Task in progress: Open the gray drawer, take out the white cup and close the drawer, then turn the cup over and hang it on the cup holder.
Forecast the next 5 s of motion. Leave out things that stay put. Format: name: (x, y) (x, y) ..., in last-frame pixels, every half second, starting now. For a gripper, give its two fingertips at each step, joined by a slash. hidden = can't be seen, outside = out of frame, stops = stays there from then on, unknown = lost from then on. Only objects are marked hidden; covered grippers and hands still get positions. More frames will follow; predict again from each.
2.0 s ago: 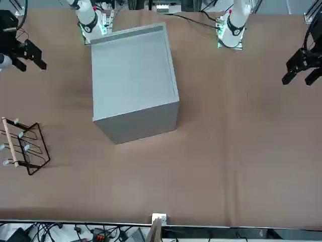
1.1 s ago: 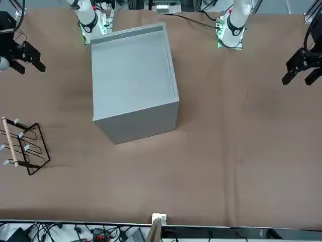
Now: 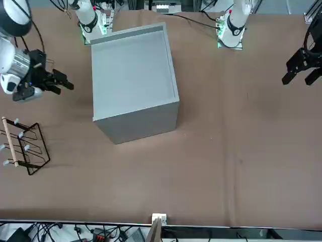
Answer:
gray drawer with wooden interior: hidden hidden hidden hidden hidden hidden (102, 91) (96, 92) (89, 93) (82, 95) (82, 95)
white cup: hidden hidden hidden hidden hidden hidden (98, 91) (92, 92) (85, 94) (78, 95) (78, 95)
left gripper: (73, 88)/(59, 93) (88, 92)/(75, 97) (95, 95)/(82, 100) (96, 95)/(85, 100) (97, 94)/(87, 101) (89, 94)/(80, 101) (74, 92)/(66, 101) (68, 92)/(60, 101) (61, 93)/(52, 102) (53, 94)/(44, 103) (32, 91)/(17, 99)

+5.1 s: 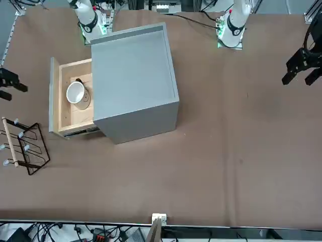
white cup: (78, 95) (78, 95) (78, 95) (78, 95) (77, 96) (75, 97) (74, 92) (53, 81) (22, 78) (9, 86) (14, 95)
left gripper: (27, 90)/(11, 98) (61, 90)/(46, 99) (78, 89)/(65, 98) (89, 90)/(78, 98) (90, 91)/(81, 97) (86, 93)/(80, 96) (82, 86)/(78, 89) (61, 72)/(56, 76) (30, 67)/(25, 70) (15, 74)/(11, 77) (21, 82)/(17, 86)

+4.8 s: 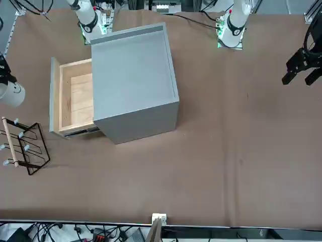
white cup: (9, 93) (19, 96) (27, 99) (33, 102) (39, 104) (43, 106) (45, 104) stops
left gripper: (16, 81)/(12, 84) (26, 84)/(22, 87) (33, 87)/(29, 90) (38, 91)/(34, 94) (42, 95)/(39, 98) (45, 98)/(42, 100) (48, 95)/(41, 103) (43, 87)/(36, 100) (39, 86)/(32, 95) (43, 92)/(39, 96) (53, 99)/(51, 103)

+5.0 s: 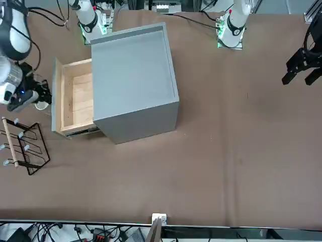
gray drawer with wooden interior: (85, 94) (98, 92) (112, 89) (121, 87) stops
left gripper: (53, 99)/(51, 103) (67, 101)/(65, 106) (83, 102)/(81, 107) (92, 101)/(90, 105) (95, 101)/(93, 105) (85, 100)/(83, 103) (65, 101)/(61, 105) (53, 101)/(45, 107) (41, 91)/(32, 99) (29, 80)/(18, 90) (21, 73)/(10, 85)

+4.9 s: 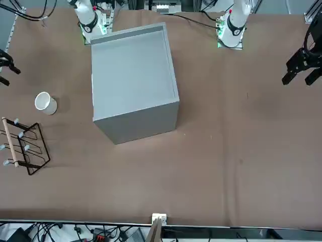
white cup: (46, 103) (46, 103) (46, 103) (46, 103) (46, 103) (46, 103) (46, 103) (47, 105) (43, 107) (17, 87) (0, 83)
left gripper: (20, 73)/(9, 84) (25, 74)/(15, 87) (30, 78)/(21, 91) (36, 84)/(27, 96) (42, 89)/(33, 101) (42, 92)/(35, 101) (40, 94)/(36, 100) (41, 96)/(37, 102) (38, 97)/(34, 102) (10, 77)/(6, 83) outside

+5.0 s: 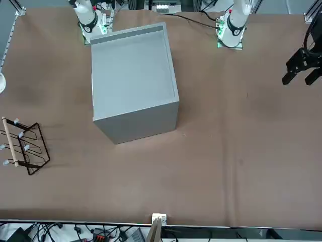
white cup: (0, 83) (0, 97) (0, 104) (0, 107) (0, 109) (0, 117) (6, 126) (10, 129) (11, 132) (12, 134) (14, 136)
left gripper: outside outside outside outside (0, 101)/(0, 104) (0, 107)/(0, 111) (0, 114)/(6, 119) (1, 118)/(10, 123) (3, 123)/(12, 125) (5, 126)/(15, 128) (9, 128)/(18, 130)

